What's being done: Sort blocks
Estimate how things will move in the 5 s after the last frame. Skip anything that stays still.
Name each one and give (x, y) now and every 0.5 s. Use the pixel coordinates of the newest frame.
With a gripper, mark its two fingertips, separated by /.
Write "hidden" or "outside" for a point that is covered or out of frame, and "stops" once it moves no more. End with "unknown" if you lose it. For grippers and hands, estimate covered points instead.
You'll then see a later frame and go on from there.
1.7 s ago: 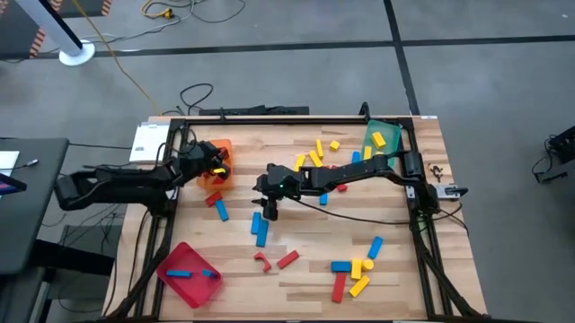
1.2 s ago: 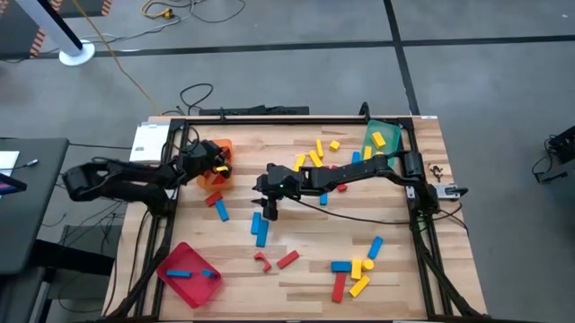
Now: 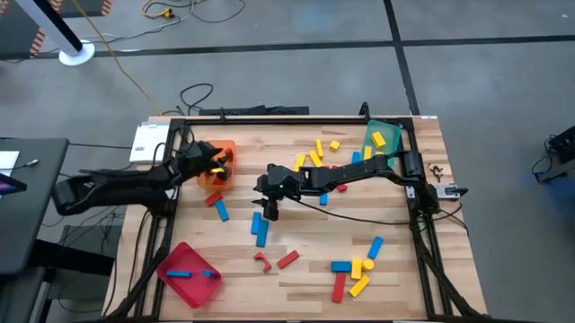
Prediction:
blue rectangular block: (341, 266) (341, 266) (341, 266) (341, 266) (341, 266) hidden hidden hidden hidden hidden (303, 258)
robot's left gripper: (223, 150)/(230, 155) (219, 149)/(225, 155) (228, 165)/(230, 174) (231, 181)/(230, 191) (242, 195)/(239, 206) (263, 217)/(260, 228) (273, 226)/(269, 237) (273, 226)/(269, 237) (273, 226)/(269, 237) (273, 230)/(268, 241) (274, 240)/(269, 250)
robot's right gripper: (253, 203)/(254, 191) (257, 212)/(257, 200) (282, 233)/(280, 222) (306, 237)/(304, 225) (319, 257)/(317, 244) (341, 271)/(341, 257) (349, 271)/(349, 257) (342, 271)/(342, 258) (339, 267)/(339, 255) (331, 268)/(331, 260) (304, 263)/(303, 254)

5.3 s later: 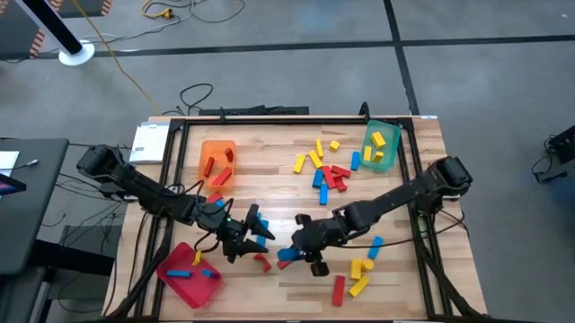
blue rectangular block: (288, 254) (279, 249) (275, 246) (278, 248) (276, 250) (259, 252) (220, 250) (205, 251) (189, 253) (183, 256) (182, 256)
robot's left gripper: (275, 241)/(268, 252) (274, 244)/(266, 257) (286, 245)/(277, 257) (283, 246)/(275, 258) (280, 252)/(275, 258) (263, 252)/(257, 260) (221, 245)/(217, 254) (198, 246)/(196, 256) (191, 248)/(190, 258) (189, 254)/(188, 263) (188, 253)/(187, 262)
robot's right gripper: (293, 260)/(291, 252) (284, 256)/(280, 248) (282, 254)/(278, 245) (283, 254)/(279, 246) (285, 257)/(280, 249) (291, 256)/(286, 244) (294, 256)/(289, 244) (297, 260)/(291, 247) stops

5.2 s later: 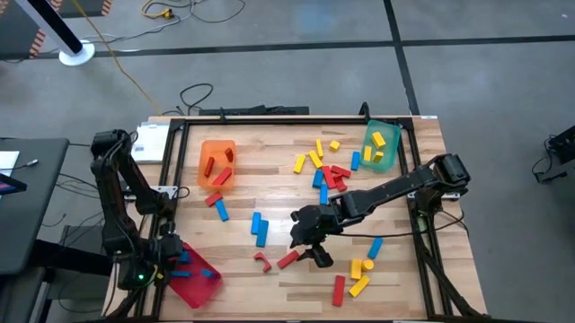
blue rectangular block: (181, 256) (192, 263) stops
red rectangular block: (287, 259) (287, 259) (287, 259) (287, 259) (287, 259) (286, 256) (284, 253) (281, 249) stops
robot's left gripper: (188, 253)/(187, 263) (188, 252)/(186, 265) (201, 241)/(199, 255) (220, 231)/(219, 245) (239, 232)/(237, 246) (249, 231)/(246, 244) (249, 228)/(247, 242) (250, 223)/(248, 237) (252, 224)/(250, 237) (262, 232)/(259, 244) (267, 233)/(264, 245)
robot's right gripper: (298, 261)/(292, 249) (299, 261)/(293, 249) (301, 266)/(294, 253) (302, 263)/(296, 251) (301, 263)/(295, 251) (297, 262)/(292, 251) (293, 259)/(288, 248) (297, 244)/(294, 235) (296, 252)/(294, 239) (288, 257)/(287, 239) (284, 253)/(284, 236)

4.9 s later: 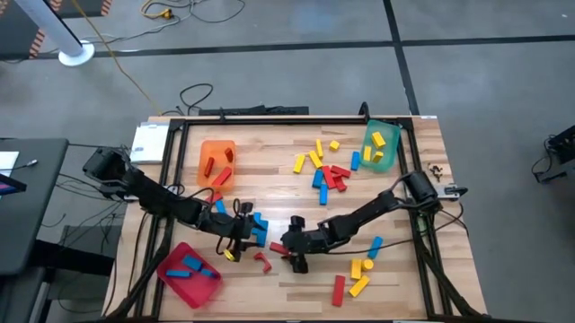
red rectangular block: (280, 249) (280, 246) (279, 232) (271, 227) (269, 224) (268, 223) (267, 223) (250, 200) (226, 168) (220, 168) (219, 172)
robot's left gripper: (266, 232)/(263, 245) (268, 230)/(265, 243) (259, 221)/(256, 234) (257, 221)/(253, 233) (263, 220)/(260, 232) (263, 226)/(262, 231) (263, 226)/(262, 229) (248, 206)/(248, 209) (222, 166)/(224, 170) stops
robot's right gripper: (283, 255)/(283, 238) (285, 246)/(285, 239) (280, 234)/(280, 227) (273, 232)/(272, 224) (270, 229)/(268, 222) (269, 227)/(268, 221) (271, 228)/(269, 220) (286, 229)/(285, 218) (297, 241)/(295, 229) (299, 249)/(297, 237) (310, 261)/(307, 248)

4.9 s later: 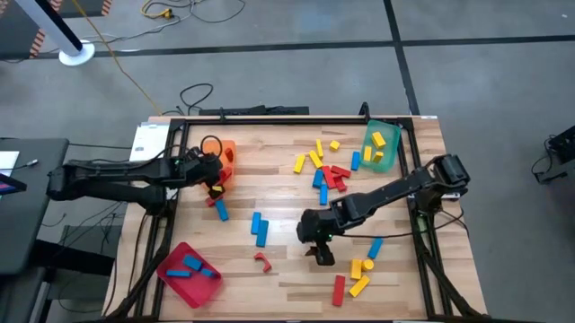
yellow rectangular block: (299, 163) (299, 163) (299, 163) (299, 163) (299, 163) (299, 163) hidden hidden (307, 167) (321, 163) (336, 153)
robot's left gripper: (218, 167)/(221, 172) (221, 162)/(226, 170) (241, 179)/(243, 189) (258, 206)/(257, 217) (274, 226)/(271, 237) (283, 186)/(284, 197) (295, 167)/(301, 180) (296, 162)/(303, 174) (299, 170)/(301, 174) (316, 162)/(318, 167) (335, 151)/(336, 156)
robot's right gripper: (307, 257)/(304, 245) (315, 270)/(310, 258) (332, 273)/(326, 260) (352, 276)/(347, 263) (362, 284)/(356, 272) (359, 280)/(356, 266) (345, 268)/(343, 254) (342, 261)/(340, 248) (343, 264)/(342, 251) (342, 269)/(341, 260) (340, 237)/(341, 227)

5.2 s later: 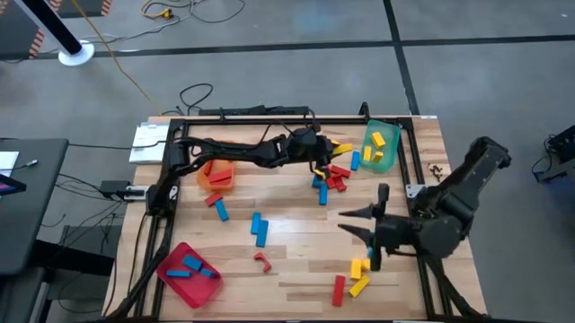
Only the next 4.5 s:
yellow rectangular block: (341, 149) (355, 152) (355, 154) (338, 159) (315, 163) (292, 168) (292, 179) (295, 181) (299, 181) (301, 181)
robot's left gripper: (339, 148)/(340, 153) (352, 151)/(353, 157) (358, 148)/(359, 154) (337, 154)/(337, 160) (304, 151)/(303, 157) (288, 166)/(286, 171) (286, 179)/(283, 184) (297, 181)/(294, 185) (298, 179)/(295, 184) (290, 166)/(287, 175)
robot's right gripper: (338, 224)/(339, 214) (335, 214)/(337, 204) (335, 209)/(337, 199) (340, 195)/(343, 187) (339, 193)/(343, 178) (312, 197)/(312, 185) (305, 193)/(304, 184) (303, 188)/(303, 177) (304, 183)/(304, 179) (313, 178)/(313, 175)

